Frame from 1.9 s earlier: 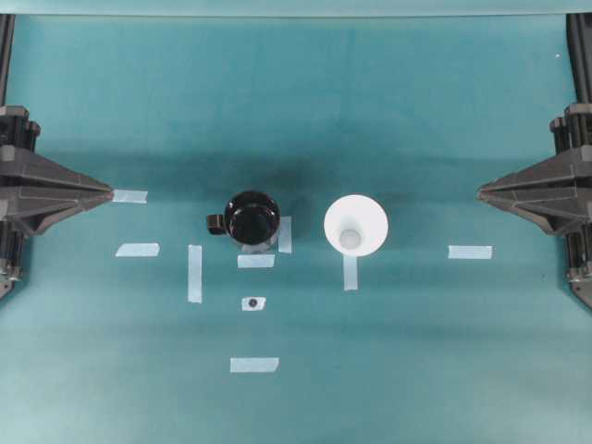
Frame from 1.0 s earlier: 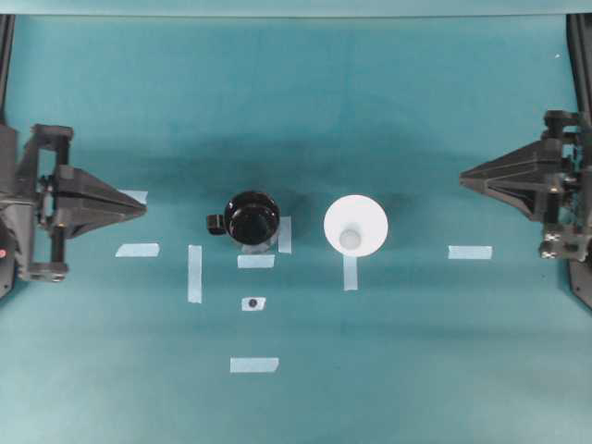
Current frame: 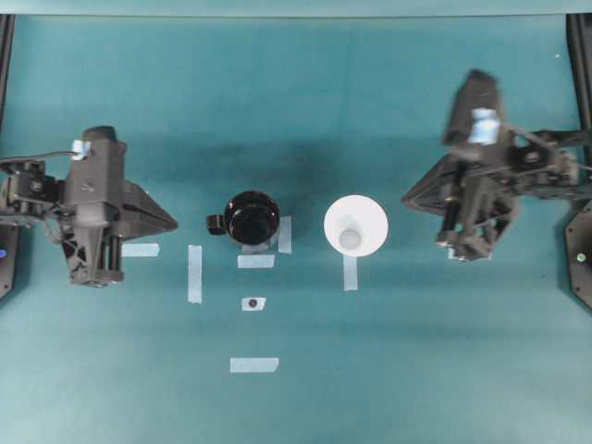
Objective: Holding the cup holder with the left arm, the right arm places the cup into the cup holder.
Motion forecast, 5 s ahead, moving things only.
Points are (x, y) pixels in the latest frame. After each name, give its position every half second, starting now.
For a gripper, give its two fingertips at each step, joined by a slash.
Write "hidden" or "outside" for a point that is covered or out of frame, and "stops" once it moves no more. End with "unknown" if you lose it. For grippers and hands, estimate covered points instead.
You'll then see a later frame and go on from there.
robot's left gripper: (176, 222)/(176, 224) (202, 227)/(202, 230) (215, 229)/(215, 231) (220, 231)/(219, 233) (222, 222)/(222, 224) (220, 219)/(220, 221) (222, 213)/(221, 218) (227, 192)/(221, 249) (227, 194)/(221, 251) (224, 199)/(218, 255) (231, 202)/(226, 256)
robot's right gripper: (406, 202)/(407, 200) (386, 207)/(387, 205) (370, 203)/(371, 201) (360, 203)/(361, 201) (363, 205)/(364, 203) (363, 206)/(364, 204) (357, 225)/(372, 185) (357, 214)/(378, 163) (357, 222)/(377, 171) (353, 231)/(372, 181) (347, 231)/(365, 182)

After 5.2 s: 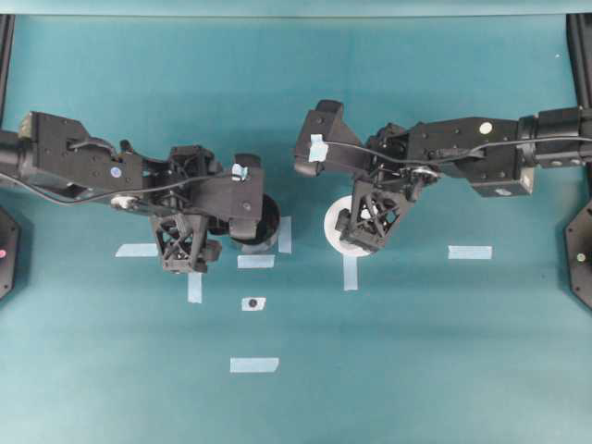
black cup holder with handle: (251, 221) (251, 221) (251, 221) (253, 222) (255, 231) (265, 231) (278, 228) (294, 221) (311, 214) (316, 212) (319, 209)
white paper cup: (355, 226) (355, 226) (355, 226) (355, 226) (353, 230) (359, 227) (367, 221) (360, 207) (353, 193) (347, 197) (341, 202)
robot's left gripper: (231, 199)/(227, 253) (235, 201)/(231, 254) (234, 203)/(231, 254) (236, 211)/(233, 245) (236, 232)/(234, 246) (239, 231)/(238, 245) (251, 227)/(250, 242) (272, 220)/(271, 236) (288, 212)/(288, 227) (295, 207)/(294, 223) (295, 206)/(295, 222)
robot's right gripper: (346, 231)/(365, 181) (345, 231)/(364, 182) (345, 231)/(364, 181) (350, 224)/(362, 192) (353, 216)/(354, 213) (366, 221)/(367, 218) (370, 208)/(371, 206) (365, 186)/(366, 184) (350, 175)/(351, 173) (332, 173)/(333, 170) (334, 184)/(335, 182)

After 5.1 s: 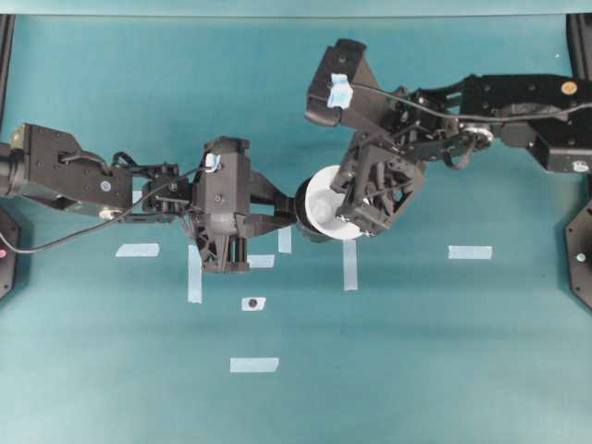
black cup holder with handle: (319, 209) (322, 210) (322, 208) (321, 202) (323, 198) (325, 205) (324, 213) (318, 223) (312, 227) stops
white paper cup: (340, 203) (339, 205) (336, 203) (336, 192) (342, 183) (345, 191) (344, 202) (338, 211) (323, 214) (318, 214) (316, 217)
robot's left gripper: (295, 207)/(295, 222) (296, 206)/(296, 222) (297, 205)/(297, 221) (297, 201)/(297, 216) (299, 199)/(299, 215) (298, 203)/(298, 219) (296, 208)/(296, 224) (297, 219)/(297, 234) (287, 227)/(288, 241) (285, 226)/(286, 240) (289, 215)/(291, 251)
robot's right gripper: (335, 185)/(336, 183) (335, 188)/(336, 186) (330, 187)/(331, 184) (316, 200)/(337, 162) (313, 196)/(339, 150) (316, 170)/(342, 122) (334, 158)/(359, 108) (346, 178)/(372, 133) (350, 185)/(375, 140) stops

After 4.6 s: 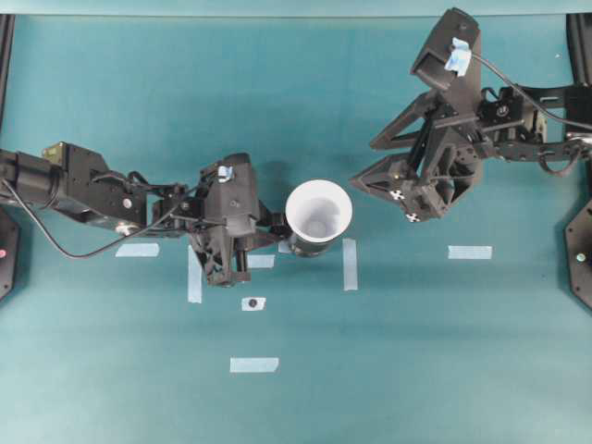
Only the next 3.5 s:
robot's left gripper: (284, 227)/(285, 241) (290, 209)/(293, 256) (288, 205)/(291, 257) (272, 202)/(275, 255) (260, 200)/(262, 253) (261, 196)/(263, 250) stops
robot's right gripper: (351, 186)/(376, 141) (351, 190)/(375, 145) (351, 193)/(376, 150) (348, 192)/(372, 150) (347, 193)/(371, 151) (349, 193)/(372, 151) (349, 193)/(372, 152) (349, 199)/(371, 156)

